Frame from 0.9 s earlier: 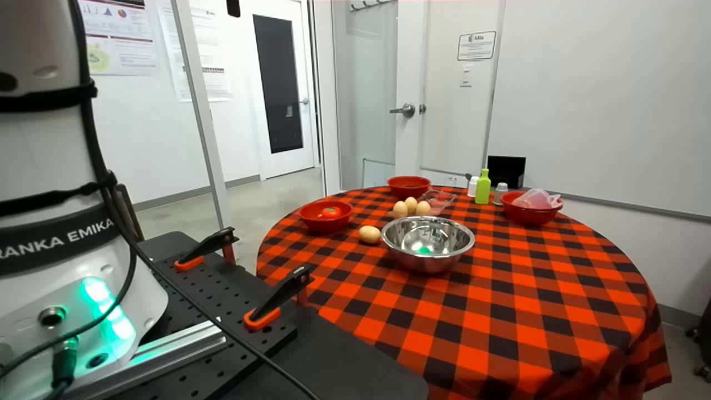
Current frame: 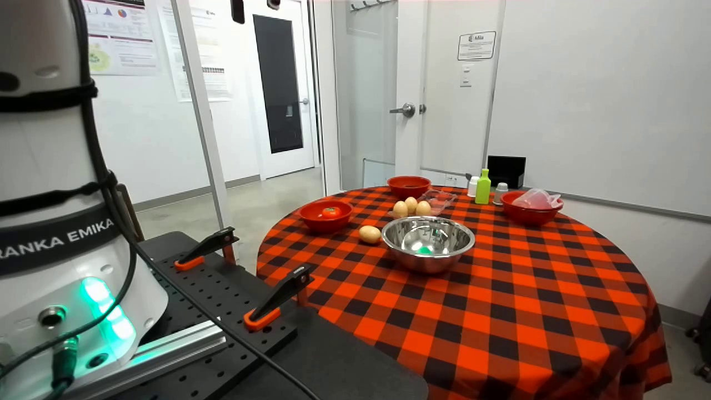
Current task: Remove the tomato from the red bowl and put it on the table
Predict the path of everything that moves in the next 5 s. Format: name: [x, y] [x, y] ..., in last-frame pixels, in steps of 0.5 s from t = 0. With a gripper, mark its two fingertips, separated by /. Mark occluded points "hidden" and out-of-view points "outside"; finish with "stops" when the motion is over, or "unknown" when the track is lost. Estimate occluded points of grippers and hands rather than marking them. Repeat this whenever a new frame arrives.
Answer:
gripper: [276, 10]/[244, 24] [323, 70]/[283, 74] [334, 121]/[298, 121] [327, 149]/[294, 148] [321, 175]/[290, 173] [327, 195]/[298, 194] [341, 205]/[313, 205] [344, 209]/[318, 209] [343, 210]/[316, 211] [339, 217]/[319, 217] [338, 218]/[320, 217]

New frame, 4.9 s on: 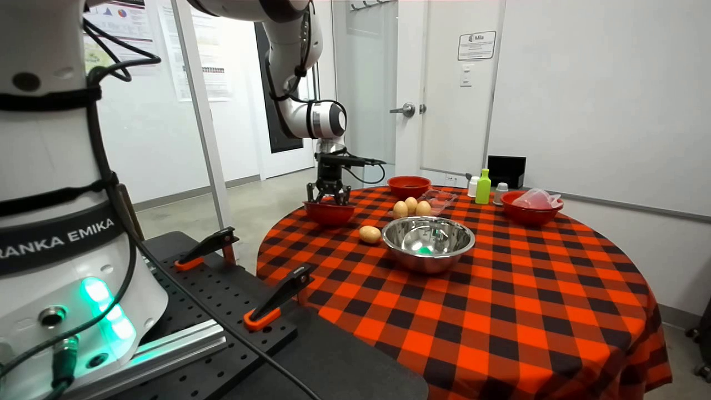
red tomato: [328, 212] [322, 194] [316, 176] [309, 161] [284, 190] [285, 204] [300, 208] [310, 220] [315, 232] [320, 240] [323, 244]
gripper: [338, 218]/[320, 217] [343, 209]/[325, 209] [343, 182]/[324, 182] [322, 166]/[301, 164] [290, 194]/[269, 190] [297, 220]/[278, 215] [315, 213]/[296, 209] [322, 227]/[303, 223] [327, 241]/[309, 235] [331, 247]/[313, 242] [339, 245]/[312, 236]

